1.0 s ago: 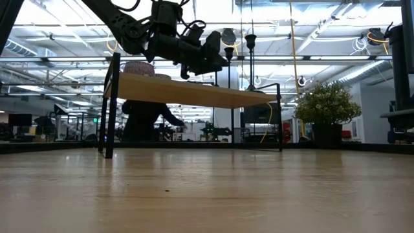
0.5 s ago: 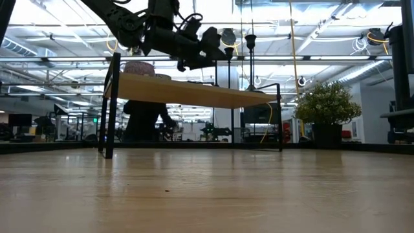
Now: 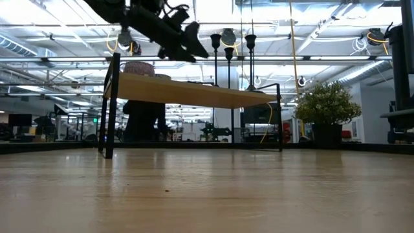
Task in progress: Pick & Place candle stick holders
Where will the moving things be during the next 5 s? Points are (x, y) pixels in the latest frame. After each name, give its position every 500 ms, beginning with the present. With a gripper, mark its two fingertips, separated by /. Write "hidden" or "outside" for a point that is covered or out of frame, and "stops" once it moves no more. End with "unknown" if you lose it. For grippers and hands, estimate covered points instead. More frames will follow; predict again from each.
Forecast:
robot's left gripper: (199, 59)/(211, 55) (158, 38)/(167, 29) (136, 16)/outside outside (118, 18)/outside (98, 23)/outside (95, 36)/(78, 12) (97, 46)/(81, 23) (101, 61)/(87, 40) (102, 65)/(86, 45) (102, 71)/(85, 53)
robot's right gripper: outside outside outside outside (314, 10)/(311, 17) (336, 2)/(331, 10) (339, 22)/(335, 30) (323, 53)/(322, 59) (318, 83)/(319, 88) (318, 91)/(319, 95) (321, 91)/(319, 95)

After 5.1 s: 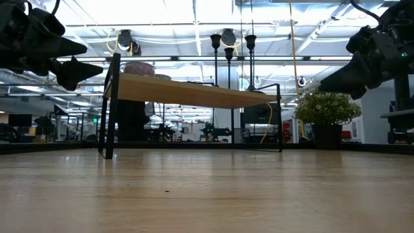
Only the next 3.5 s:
robot's right gripper: (321, 91)/(319, 95) (316, 77)/(315, 81) stops

